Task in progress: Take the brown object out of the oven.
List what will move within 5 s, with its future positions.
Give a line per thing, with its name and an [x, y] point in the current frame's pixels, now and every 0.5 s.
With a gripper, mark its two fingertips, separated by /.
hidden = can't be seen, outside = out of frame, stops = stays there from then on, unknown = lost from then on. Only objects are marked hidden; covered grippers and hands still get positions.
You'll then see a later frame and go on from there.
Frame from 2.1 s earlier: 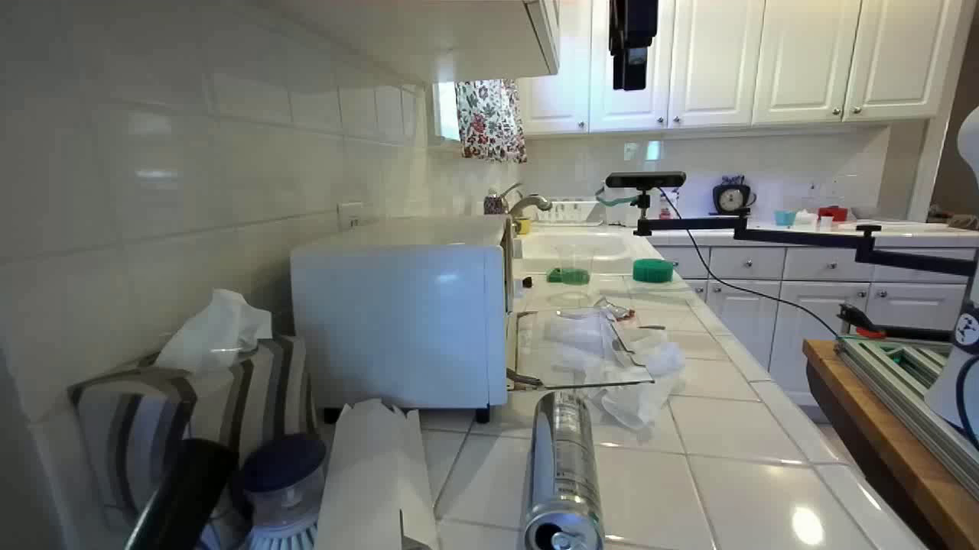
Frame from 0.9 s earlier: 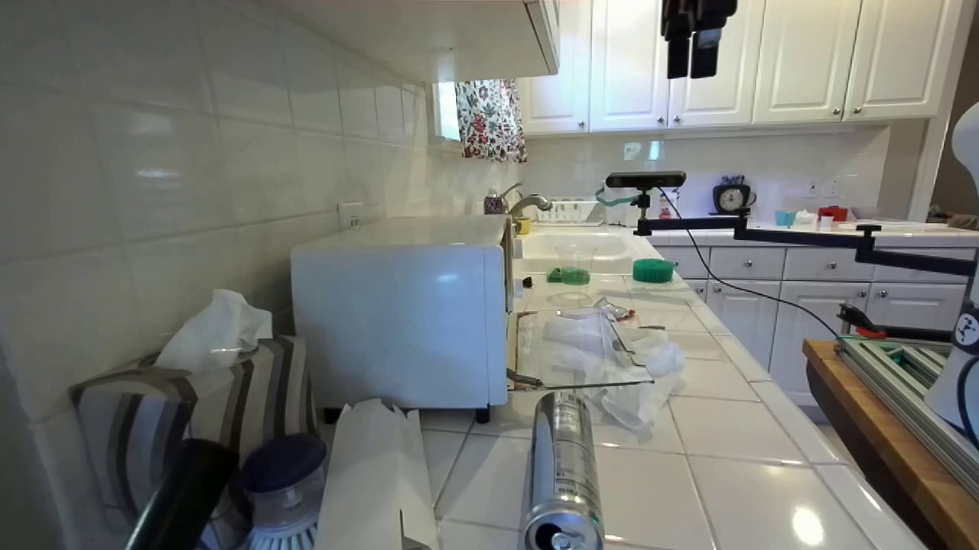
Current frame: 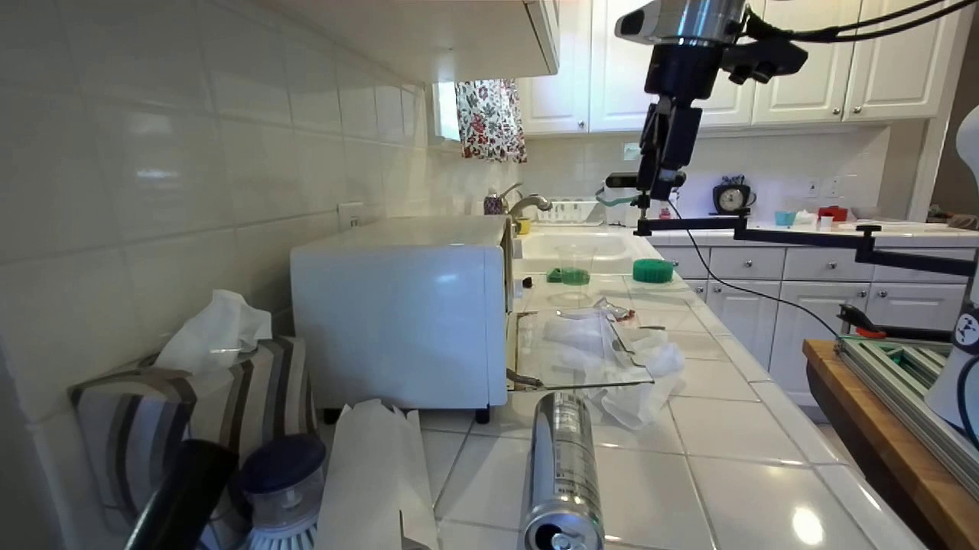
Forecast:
gripper: [642, 182]/[656, 197] [605, 205]/[613, 225] [599, 216]/[605, 236] [577, 238]/[582, 259] [543, 257]/[544, 278] [519, 269]/[517, 291] [503, 274]/[498, 296] [497, 281]/[491, 303] [496, 284]/[490, 305] [490, 293]/[486, 308] [487, 293]/[482, 307]

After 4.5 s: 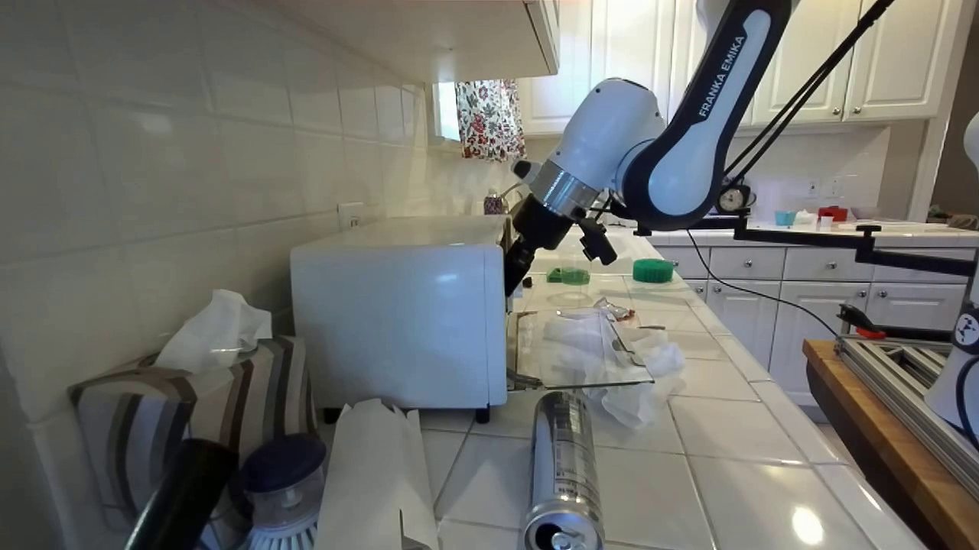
small brown object: hidden hidden hidden hidden hidden [523, 290] [547, 283] [572, 275] [587, 270] [599, 265] [620, 272]
gripper: [490, 293]/[485, 308] [487, 293]/[482, 308] [486, 299]/[482, 310] [483, 300]/[480, 309] [486, 292]/[484, 301] [531, 283]/[530, 291] [564, 273]/[562, 280] [589, 271]/[585, 276] [604, 259]/[598, 263] [612, 259]/[605, 262] [633, 270]/[624, 273]

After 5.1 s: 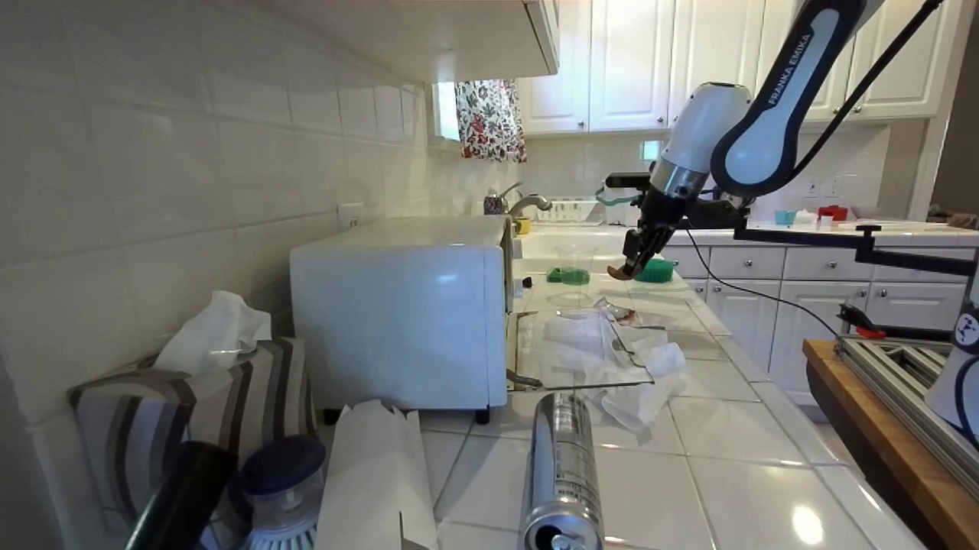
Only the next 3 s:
small brown object: [621, 273] [620, 282] [607, 291] [596, 298] stops
gripper: [635, 271]/[626, 274] [633, 280]/[624, 283] [615, 300]/[606, 304] [612, 306]/[598, 311] [609, 300]/[586, 312] [603, 271]/[585, 281] [594, 231]/[583, 236]

